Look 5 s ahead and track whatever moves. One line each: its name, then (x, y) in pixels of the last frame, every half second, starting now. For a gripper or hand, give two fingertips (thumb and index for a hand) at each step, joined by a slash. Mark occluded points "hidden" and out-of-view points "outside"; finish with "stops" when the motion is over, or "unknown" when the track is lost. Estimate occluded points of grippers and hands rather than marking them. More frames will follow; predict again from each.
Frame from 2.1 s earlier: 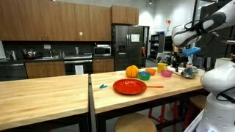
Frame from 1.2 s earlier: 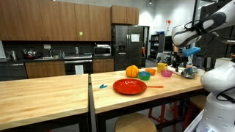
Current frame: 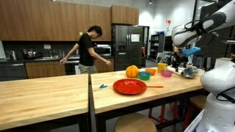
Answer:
hand on the left: (64, 63)/(61, 64) (93, 61)/(91, 62) (123, 59)/(120, 60) (143, 57)/(141, 58) (151, 56)/(150, 58) outside outside outside outside outside outside
hand on the right: (110, 62)/(111, 64) (133, 60)/(133, 61) (155, 57)/(156, 58) (161, 59)/(161, 60) outside outside outside outside outside outside outside
gripper: (185, 68)/(177, 72) (185, 68)/(177, 72) (184, 68)/(177, 71) (181, 68)/(173, 70) (176, 68)/(168, 70) (171, 69)/(164, 71) (169, 70)/(162, 72) (168, 71)/(161, 73) (166, 74)/(163, 75) (165, 75)/(165, 75) (166, 75)/(165, 75)

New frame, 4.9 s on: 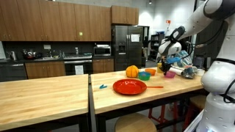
pink bowl: (170, 74) (170, 76) (166, 78) (161, 80) (157, 82) stops
gripper: (165, 75)/(165, 75) (166, 77)/(165, 77) (162, 80)/(162, 80) (158, 83)/(158, 83) (155, 85)/(155, 85) (154, 83)/(153, 84) (154, 79)/(153, 83) (152, 73)/(149, 79) (149, 70)/(146, 75) stops

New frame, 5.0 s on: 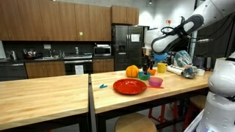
small red toy fruit: (144, 76) (144, 76) (144, 76) (144, 76) (144, 76) (144, 76) (144, 76) (144, 76) (143, 75) (141, 74) (139, 76)
gripper: (151, 70)/(146, 75) (150, 70)/(142, 73) (149, 72)/(140, 73) (149, 72)/(140, 73) (150, 72)/(141, 73) (147, 74)/(142, 74) (147, 76)/(142, 76) (146, 76)/(142, 76) (145, 74)/(141, 74) (144, 70)/(140, 71) (141, 70)/(136, 70)

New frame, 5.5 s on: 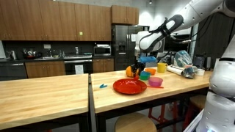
small red toy fruit: (136, 77) (137, 82) stops
gripper: (139, 76)/(135, 77) (139, 81)/(135, 82) (140, 79)/(135, 81) (144, 73)/(137, 76) (149, 71)/(140, 72) (152, 71)/(143, 72) (153, 73)/(144, 72) (153, 75)/(145, 74) (150, 75)/(147, 75) (149, 75)/(147, 75) (148, 74)/(148, 74)

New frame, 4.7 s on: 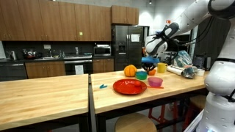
gripper: (148, 74)/(148, 74) (149, 73)/(147, 73) (148, 73)/(147, 73) (148, 73)/(146, 73) (151, 73)/(143, 72) (152, 73)/(143, 73) (149, 74)/(146, 74) (147, 74)/(147, 74) (147, 73)/(147, 73) (147, 70)/(147, 70) (149, 75)/(148, 75)

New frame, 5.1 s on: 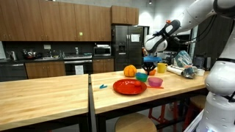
blue bowl: (142, 76) (140, 73) (142, 70) (148, 70) (153, 73) (155, 74) (156, 74) (158, 75) (162, 77) (165, 78) (164, 78)
gripper: (148, 75)/(148, 75) (146, 70)/(146, 70) (147, 66)/(146, 66) (155, 67)/(155, 67) (160, 71)/(160, 71) (161, 72)/(161, 72) (162, 71)/(162, 71) (165, 71)/(164, 71) (168, 73)/(168, 73) (172, 74)/(168, 74) (168, 71)/(160, 71)

